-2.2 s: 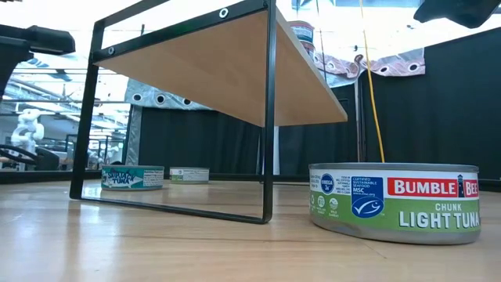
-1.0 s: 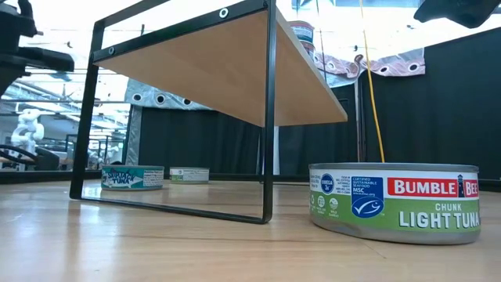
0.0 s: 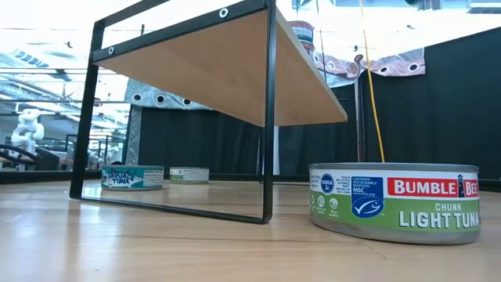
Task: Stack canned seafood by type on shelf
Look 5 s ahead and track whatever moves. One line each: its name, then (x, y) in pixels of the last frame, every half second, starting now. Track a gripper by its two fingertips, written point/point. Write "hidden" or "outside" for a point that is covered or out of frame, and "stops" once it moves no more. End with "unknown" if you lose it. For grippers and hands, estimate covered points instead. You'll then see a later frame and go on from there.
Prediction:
robot's left gripper: outside outside (226, 15)/outside (228, 53)/(238, 21) (223, 26)/outside (194, 16)/outside (208, 46)/(209, 41) (218, 52)/(218, 49) (227, 51)/(227, 50) (229, 68)/(229, 67) (234, 81)/(234, 80)
robot's right gripper: outside outside outside/(341, 3) outside (306, 32)/(310, 46) (284, 39)/(288, 57) (273, 51)/(273, 51) (273, 43)/(273, 43) (278, 57)/(279, 58) (279, 64)/(279, 64) (280, 74)/(280, 74)

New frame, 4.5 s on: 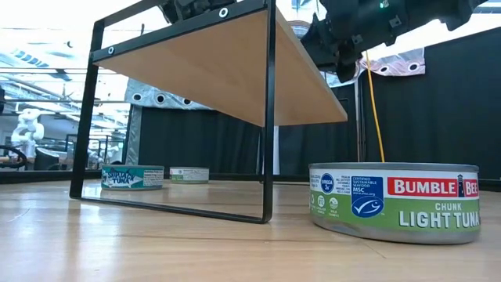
robot's left gripper: (229, 68)/(229, 67) (234, 81)/(234, 80) (246, 74)/(246, 73) (247, 72)/(247, 71) (219, 16)/(218, 15) outside (231, 22)/(230, 21) (235, 40)/(235, 40) (226, 43)/(226, 43) outside outside
robot's right gripper: (279, 64)/(279, 64) (280, 74)/(280, 74) (280, 73)/(280, 73) (277, 72)/(277, 72) (278, 76)/(278, 76) (278, 75)/(278, 75) (296, 32)/(296, 32) (337, 1)/(337, 1) outside (483, 22)/(482, 22) (474, 74)/(473, 75)

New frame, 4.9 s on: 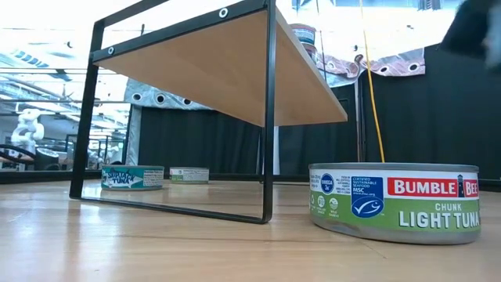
green Bumble Bee tuna can: (395, 203) (392, 202) (389, 202) (389, 202) (388, 202) (389, 202) (425, 170) (454, 150) (459, 150) stops
robot's right gripper: outside (494, 164)/(494, 164) (488, 146)/(488, 146) (456, 141)/(456, 141) (456, 152)/(456, 152) (452, 163)/(452, 163) (499, 177)/(499, 177) outside outside outside outside/(374, 72)

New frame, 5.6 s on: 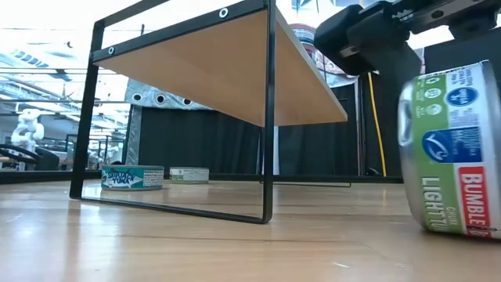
green Bumble Bee tuna can: (454, 150) (487, 43) hidden hidden hidden hidden hidden hidden (273, 22) (279, 29) (285, 37)
robot's right gripper: outside/(396, 122) outside/(466, 42) outside outside outside/(272, 2) (268, 10)/(275, 31) (267, 24)/(275, 45) (264, 11)/(278, 52) (271, 5)/(286, 49) (290, 2)/(306, 45) outside

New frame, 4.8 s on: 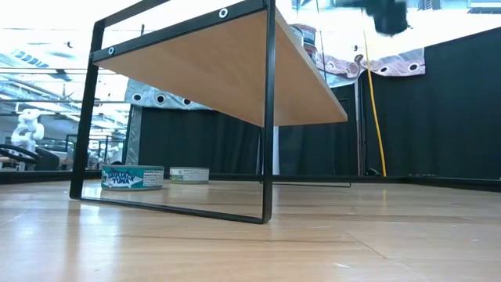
robot's left gripper: outside outside outside outside/(170, 0) (169, 2)/(169, 2) (132, 21)/(131, 21) (105, 74)/(104, 74) (109, 124)/(109, 123) (106, 152)/(106, 152) (111, 159)/(110, 159) (104, 157)/(104, 157)
robot's right gripper: outside/(317, 16) outside outside (302, 51)/(302, 51) (293, 59)/(293, 59) outside outside outside stops

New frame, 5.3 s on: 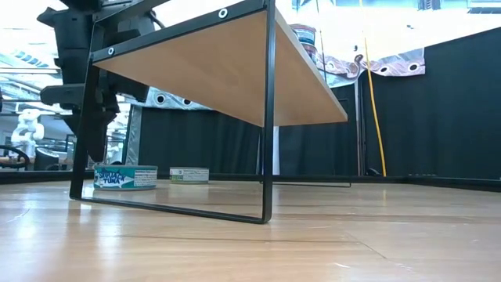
teal skipjack tuna can: (125, 178) (122, 167) (95, 158) (91, 161) (91, 161) (92, 161) (93, 161) (96, 161) (99, 161) hidden hidden
robot's left gripper: (101, 158)/(100, 158) (94, 164)/(94, 164) (74, 177)/(74, 177) (51, 174)/(50, 174) (71, 96)/(66, 95) (107, 108)/(66, 114) (119, 123)/(79, 127) (127, 143)/(91, 148) (113, 144)/(95, 146) (92, 58)/(74, 55) outside

